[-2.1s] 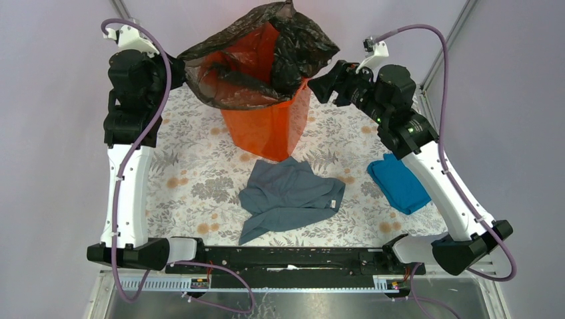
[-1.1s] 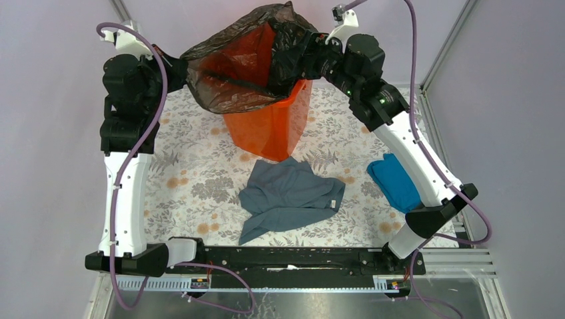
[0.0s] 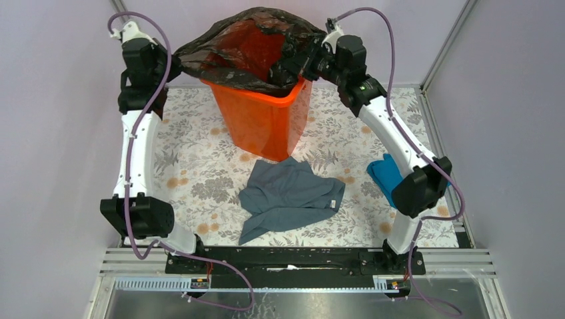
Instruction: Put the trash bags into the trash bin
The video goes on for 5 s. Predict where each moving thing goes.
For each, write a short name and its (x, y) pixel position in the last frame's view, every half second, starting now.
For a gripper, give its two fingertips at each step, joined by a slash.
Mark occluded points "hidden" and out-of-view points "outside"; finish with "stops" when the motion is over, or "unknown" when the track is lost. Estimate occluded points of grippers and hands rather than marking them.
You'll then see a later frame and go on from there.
black trash bag: (252, 54) (253, 58) (257, 67) (261, 67) (260, 67) (262, 66) (264, 65) (264, 65) (262, 71) (264, 71) (271, 71)
robot's left gripper: (179, 59)/(179, 59) (181, 73)/(181, 73) (183, 79)/(183, 79) (184, 82)/(187, 80) (186, 82)/(190, 80) (186, 87)/(190, 85) (189, 85)/(189, 85) (191, 86)/(191, 86) (196, 88)/(196, 88) (214, 90)/(214, 90) (225, 103)/(231, 100)
robot's right gripper: (283, 63)/(283, 64) (294, 93)/(294, 93) (297, 115)/(300, 116) (304, 114)/(324, 106) (319, 69)/(347, 61) (314, 47)/(326, 44) (326, 34)/(344, 33) (323, 44)/(345, 41) (330, 41)/(334, 41) (314, 44)/(318, 45) (353, 45)/(371, 53)

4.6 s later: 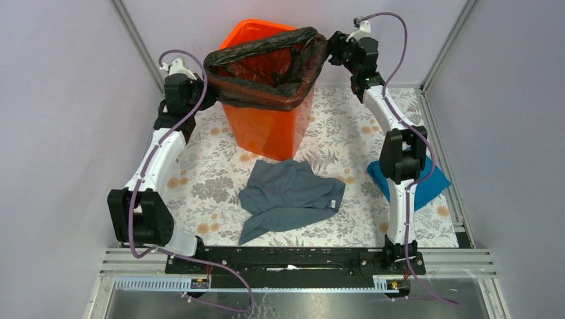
black trash bag: (265, 70) (274, 71) (279, 71) (279, 71) (279, 71) (279, 70) (280, 67) (285, 67) (293, 66) (298, 66) (296, 69)
orange trash bin: (266, 90) (273, 89) (276, 88) (276, 88) (276, 88) (277, 86) (277, 85) (281, 82) (289, 80) (296, 80) (294, 79)
robot's left gripper: (218, 91)/(218, 91) (218, 107)/(231, 100) (195, 104)/(220, 96) (238, 51)/(266, 58) (248, 41)/(271, 50) (249, 38)/(269, 45) (252, 33)/(263, 36) (257, 31)/(257, 32) (247, 24)/(252, 24) (254, 21)/(280, 29) (270, 36)/(295, 50)
robot's right gripper: (316, 45)/(328, 47) (356, 47)/(375, 55) (333, 92)/(347, 99) (295, 115)/(308, 118) (305, 97)/(317, 105) (302, 92)/(311, 100) (303, 86)/(312, 94) (304, 88)/(307, 91) (338, 82)/(339, 85) (336, 87)/(338, 90) (335, 91)/(337, 94)

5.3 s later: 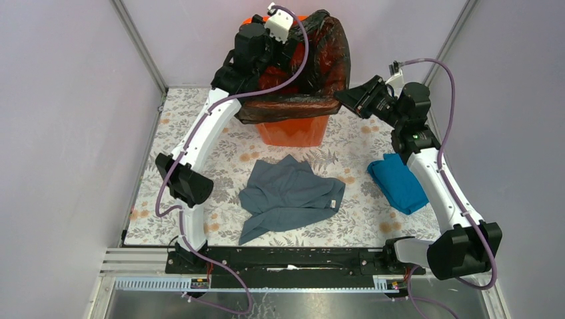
black trash bag: (295, 70) (291, 71) (286, 70) (286, 70) (284, 73) (283, 74) (287, 67) (291, 63) (295, 61) stops
robot's left gripper: (266, 37)/(288, 49) (260, 26)/(266, 28) (229, 4)/(237, 4) (219, 10)/(234, 10) (226, 45)/(242, 38) (208, 40)/(215, 25) (217, 66)/(214, 52) (236, 79)/(236, 71) (249, 93)/(250, 85) (248, 98)/(251, 91) (240, 98)/(242, 84)
robot's right gripper: (335, 94)/(336, 97) (336, 103)/(338, 105) (335, 106)/(338, 108) (335, 107)/(338, 108) (336, 106)/(338, 107) (336, 100)/(338, 102) (337, 92)/(339, 94) (336, 84)/(339, 87) (339, 79)/(341, 83) (337, 75)/(347, 82) (363, 65)/(364, 78)

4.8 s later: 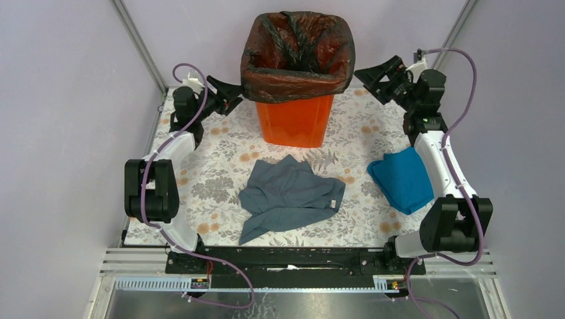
robot's left gripper: (242, 98)/(245, 87) (242, 93)/(240, 79) (254, 93)/(251, 85) (253, 87)/(253, 87) (254, 93)/(254, 93) (254, 95)/(254, 93) (239, 102)/(243, 89) (223, 81)/(238, 69) (239, 52)/(258, 43) (247, 45)/(265, 40) (251, 45)/(256, 44)
robot's right gripper: (355, 72)/(364, 84) (361, 65)/(356, 77) (351, 60)/(343, 72) (339, 81)/(339, 81) (362, 74)/(365, 86) (327, 22)/(343, 21) (304, 57)/(318, 55) (311, 56)/(336, 52) (325, 62)/(352, 57) (325, 72)/(352, 66) (325, 75)/(352, 69)

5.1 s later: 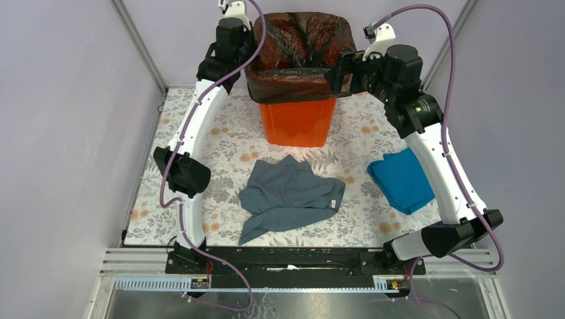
black trash bag: (301, 58) (321, 69) (331, 84) (324, 84) (319, 84) (325, 88) (337, 91) (324, 85) (323, 84) (314, 86) (294, 89)
orange trash bin: (299, 78) (316, 84) (325, 98) (319, 100) (315, 100) (321, 102) (331, 103) (320, 100) (320, 100) (303, 99) (275, 100)
robot's left gripper: (252, 45)/(257, 44) (270, 47)/(276, 48) (292, 43)/(292, 43) (257, 24)/(286, 25) (265, 60)/(290, 58) (280, 59)/(284, 60) (291, 50)/(296, 51) (279, 27)/(279, 27) (256, 44)/(286, 47) (243, 54)/(273, 52) (248, 52)/(278, 54)
robot's right gripper: (326, 74)/(353, 68) (328, 74)/(355, 70) (325, 86)/(342, 88) (327, 86)/(345, 89) (331, 82)/(350, 84) (331, 83)/(350, 84) (345, 79)/(372, 83) (355, 72)/(384, 78) (365, 82)/(373, 84) (387, 89)/(390, 92) (328, 114)/(331, 117)

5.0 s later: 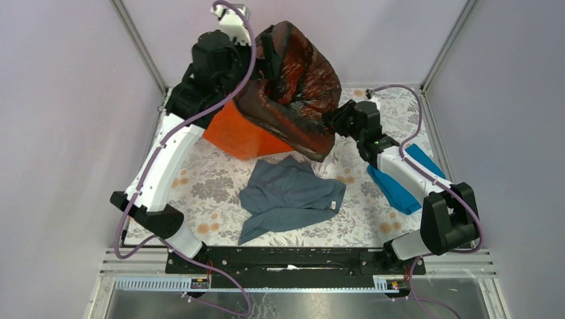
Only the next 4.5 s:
black trash bag: (291, 90) (286, 94) (281, 98) (279, 98) (282, 99) (286, 105) (290, 108) (293, 109) stops
orange trash bin: (273, 100) (270, 103) (267, 105) (266, 105) (269, 103) (276, 106) (283, 108) (287, 108) stops
robot's left gripper: (250, 54)/(281, 57) (252, 61)/(283, 68) (243, 66)/(277, 68) (236, 75)/(260, 77) (234, 81)/(242, 82) (239, 101)/(247, 103) (248, 107)/(256, 109) (251, 109)/(258, 110) (249, 110)/(257, 111) (250, 106)/(258, 107)
robot's right gripper: (325, 115)/(329, 117) (321, 114)/(325, 116) (319, 112)/(323, 114) (318, 110)/(323, 112) (322, 108)/(327, 109) (315, 116)/(337, 120) (326, 120)/(353, 117) (275, 122)/(284, 116) (292, 117)/(302, 115) (269, 118)/(288, 112)

